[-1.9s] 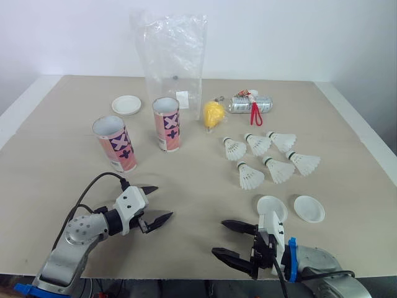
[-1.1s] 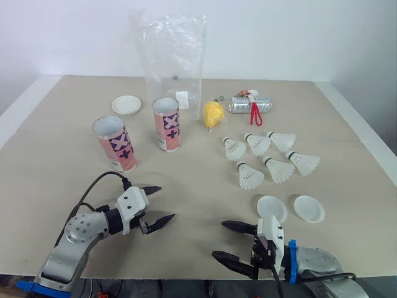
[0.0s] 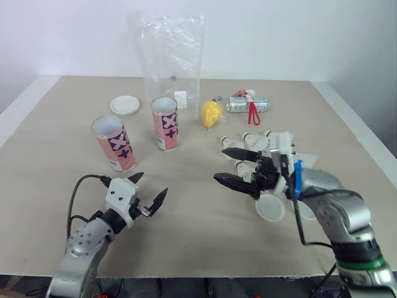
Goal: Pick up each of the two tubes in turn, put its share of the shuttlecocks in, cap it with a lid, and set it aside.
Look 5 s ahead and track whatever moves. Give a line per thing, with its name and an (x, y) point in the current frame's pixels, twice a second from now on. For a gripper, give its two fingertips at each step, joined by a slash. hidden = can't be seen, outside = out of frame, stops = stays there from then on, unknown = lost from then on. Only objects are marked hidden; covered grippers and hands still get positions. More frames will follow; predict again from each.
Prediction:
pink patterned tube: (115, 144) (115, 144) (116, 143) (117, 141) (118, 139) (118, 139) (118, 143) (149, 156) (179, 165) (196, 168) (198, 168)
left gripper: (144, 173)/(167, 188) (114, 174)/(143, 177) (112, 164)/(140, 166) (112, 156)/(138, 158) (114, 150)/(140, 153) (115, 148)/(140, 152) (116, 150)/(140, 157) (143, 161)/(158, 177) (169, 169)/(177, 188) (185, 173)/(187, 193) (186, 173)/(189, 192)
right gripper: (221, 150)/(213, 176) (213, 152)/(210, 178) (210, 152)/(208, 178) (210, 151)/(207, 177) (211, 149)/(208, 175) (212, 149)/(208, 175) (214, 148)/(208, 174) (239, 153)/(223, 175) (250, 168)/(228, 181) (252, 177)/(228, 182) (248, 174)/(233, 176)

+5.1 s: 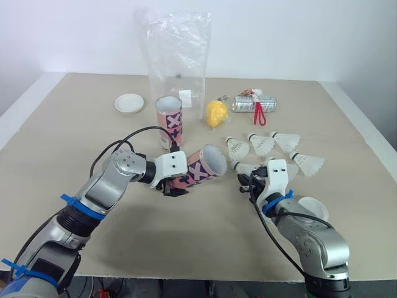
pink patterned tube: (198, 168) (198, 167) (199, 165) (201, 164) (201, 164) (197, 164) (192, 165) (190, 164) (189, 163) (190, 163) (193, 162)
white shuttlecock: (249, 171) (253, 160) (244, 150) (223, 152) (208, 159) hidden hidden hidden hidden hidden hidden
white shuttlecock: (235, 148) (235, 148) (235, 148) (235, 148) (235, 148) (235, 148) (235, 148) (235, 148) (235, 147) (243, 133) (251, 118)
right gripper: (247, 173)/(238, 174) (251, 166)/(245, 167) (245, 159)/(242, 162) (230, 149)/(227, 163) (238, 128)/(228, 163) (255, 144)/(230, 153) (244, 147)/(221, 150) (239, 144)/(219, 147) (235, 146)/(226, 147) (238, 135)/(233, 137) (242, 124)/(238, 127)

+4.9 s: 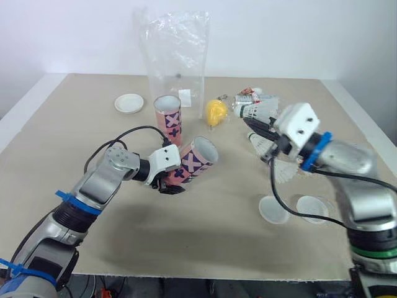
pink patterned tube: (192, 162) (197, 162) (201, 164) (201, 165) (202, 165) (205, 166) (205, 166) (204, 166) (205, 165) stops
white shuttlecock: (257, 111) (228, 146) (222, 149) (216, 154) (212, 156) (215, 157) (215, 157) (215, 157) (215, 156) (216, 155) hidden
white shuttlecock: (279, 169) hidden (285, 171) (285, 171) (285, 171) (285, 171) (285, 171) (284, 169) (271, 151) (258, 132) (235, 143)
left gripper: (182, 170)/(185, 190) (187, 170)/(190, 190) (190, 172)/(194, 192) (190, 172)/(194, 193) (191, 173)/(194, 193) (193, 173)/(196, 194) (193, 173)/(196, 194) (193, 173)/(196, 194) (194, 172)/(197, 193) stops
right gripper: (247, 117)/(243, 119) (224, 150)/(219, 157) (222, 151)/(218, 161) (258, 129)/(243, 148) (306, 149)/(275, 156) (294, 169)/(263, 169) (288, 168)/(261, 168) (277, 165)/(266, 164) (266, 151)/(258, 152) (256, 137)/(250, 141) (246, 140)/(239, 152)

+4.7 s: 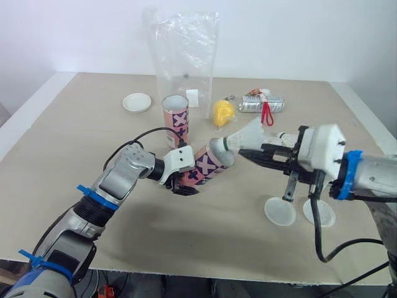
pink patterned tube: (207, 164) (207, 163) (208, 163) (209, 164) (212, 165) (213, 164) (213, 164) (213, 164) (213, 164) (215, 172) (215, 174)
white shuttlecock: (241, 140) (230, 147) (219, 154) (220, 155) hidden hidden (223, 157) (220, 157) (215, 155) (216, 164) (216, 166)
left gripper: (196, 171)/(199, 192) (196, 171)/(199, 191) (197, 170)/(200, 191) (197, 171)/(201, 191) (200, 171)/(203, 192) (201, 171)/(204, 191) (201, 170)/(204, 191) (206, 171)/(211, 192) (213, 173)/(222, 193) (216, 178)/(225, 198) (216, 179)/(225, 199)
right gripper: (243, 147)/(238, 151) (248, 133)/(241, 153) (252, 119)/(243, 154) (235, 143)/(232, 157) (220, 159)/(220, 162) (212, 162)/(213, 166) (218, 151)/(219, 155) (239, 152)/(239, 155) (264, 171)/(264, 174) (287, 178)/(278, 196) (285, 183)/(276, 205)

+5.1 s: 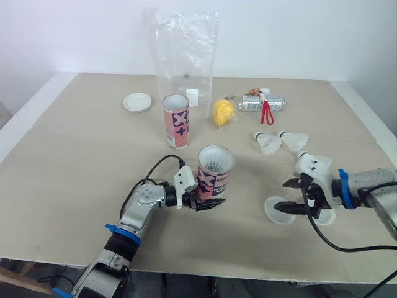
pink patterned tube: (215, 174) (215, 175) (216, 175) (216, 177) (220, 183) stops
white shuttlecock: (216, 165) (217, 166) (218, 166) (218, 168) (222, 174) hidden hidden hidden hidden hidden hidden
white plastic lid: (280, 210) (279, 209) (279, 209) (274, 182) (244, 161) (237, 163) (230, 166) (227, 166) (226, 165) stops
left gripper: (216, 179)/(226, 199) (216, 179)/(225, 200) (217, 180)/(226, 201) (216, 183)/(225, 204) (219, 189)/(227, 212) stops
right gripper: (282, 185)/(274, 206) (279, 191)/(274, 203) (278, 197)/(275, 201) (271, 165)/(270, 168) (236, 142)/(237, 147) (229, 146)/(229, 151) (221, 150)/(221, 155) (218, 153)/(219, 158) (220, 156)/(220, 161) (219, 161)/(219, 165) (215, 167)/(216, 171)

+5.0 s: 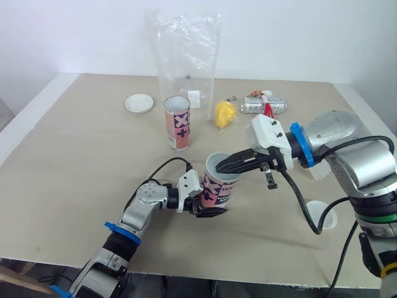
pink patterned tube: (220, 182) (221, 184) (223, 184) (220, 184) (220, 186) (220, 186) (218, 186) (210, 184) (202, 183) stops
white plastic lid: (223, 166) (225, 169) (228, 169) (224, 170) (224, 171) (223, 171) (221, 172) (212, 170) (203, 168) (202, 169) (201, 171)
left gripper: (220, 188)/(228, 210) (220, 189)/(228, 212) (222, 190)/(231, 212) (220, 184)/(228, 214) (205, 184)/(210, 215) (194, 184)/(199, 214) (189, 184)/(195, 214) stops
right gripper: (215, 167)/(216, 171) (218, 169)/(219, 173) (262, 150)/(262, 153) (249, 191)/(243, 219) (235, 188)/(227, 216) (224, 189)/(216, 217) (214, 188)/(205, 216) (203, 186)/(194, 212) (196, 184)/(188, 210) (193, 185)/(186, 211) (192, 186)/(184, 212)

